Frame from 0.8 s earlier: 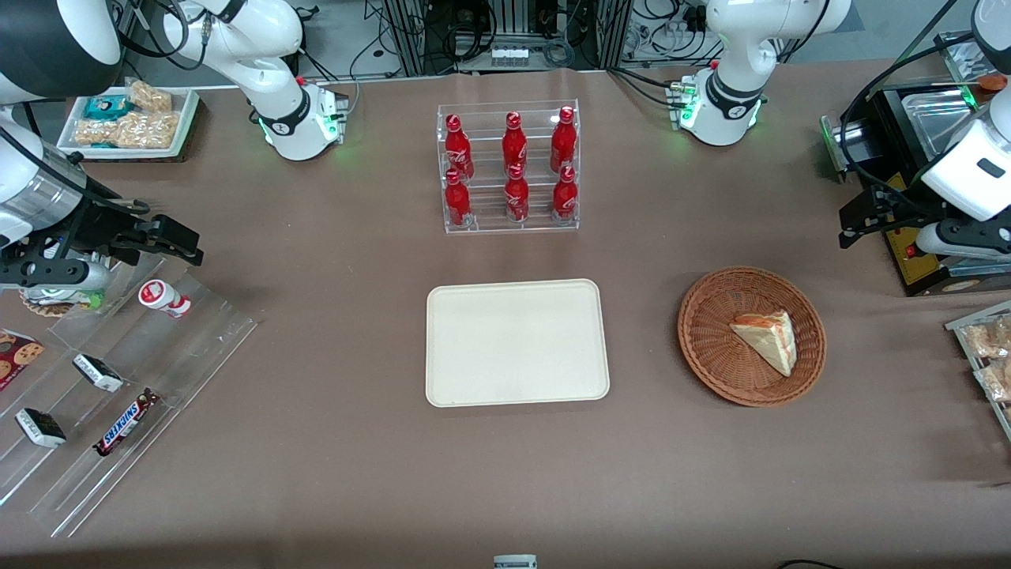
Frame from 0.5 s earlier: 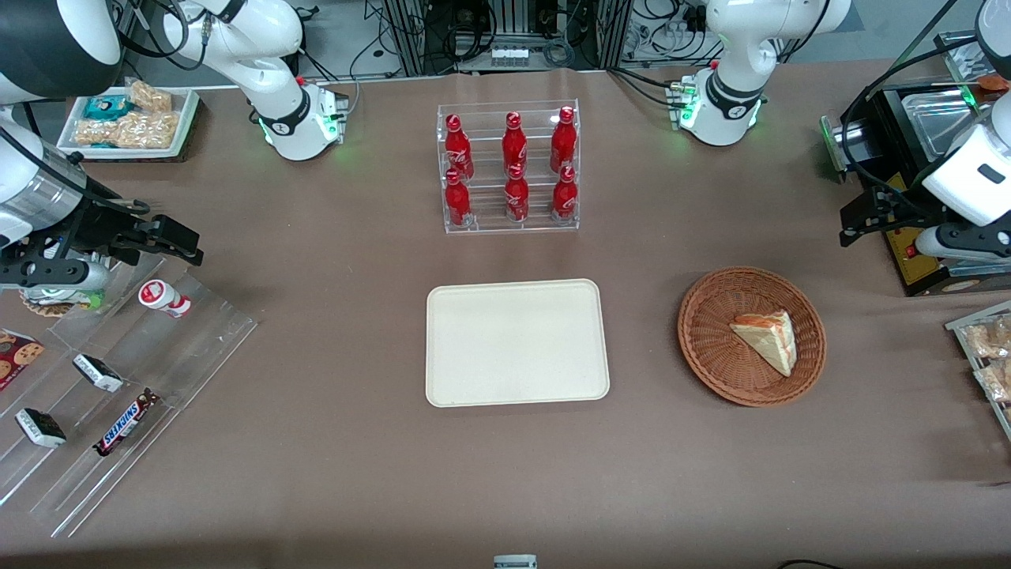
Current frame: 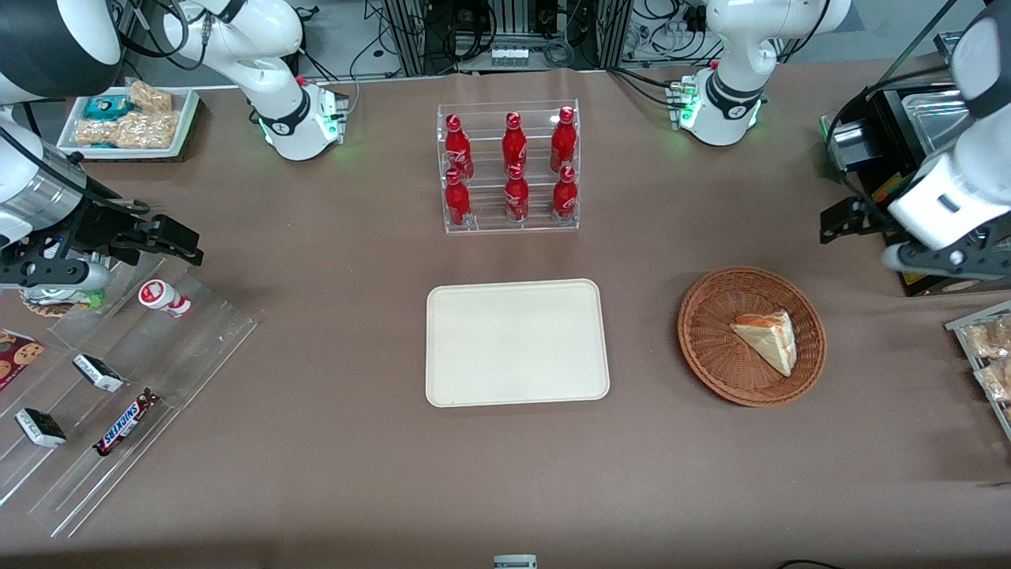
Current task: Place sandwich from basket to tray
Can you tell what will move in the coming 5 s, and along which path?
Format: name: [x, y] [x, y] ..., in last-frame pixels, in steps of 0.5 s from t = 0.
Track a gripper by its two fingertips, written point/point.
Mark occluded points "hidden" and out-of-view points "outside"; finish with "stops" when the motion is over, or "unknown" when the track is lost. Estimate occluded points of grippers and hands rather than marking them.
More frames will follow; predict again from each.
triangular sandwich: [768, 340] [768, 340] [768, 340] [750, 342] [726, 345] [681, 351] [569, 361] [525, 352] stops
gripper: [823, 239]/[885, 245] [778, 290]/[829, 291] [771, 324]/[804, 299] [771, 339]/[790, 312] [774, 332]/[779, 325] [685, 342]/[690, 338] [568, 344]/[574, 342] [524, 332]/[531, 331] [525, 342]/[560, 334] [617, 341]/[666, 320] [781, 329]/[836, 311]

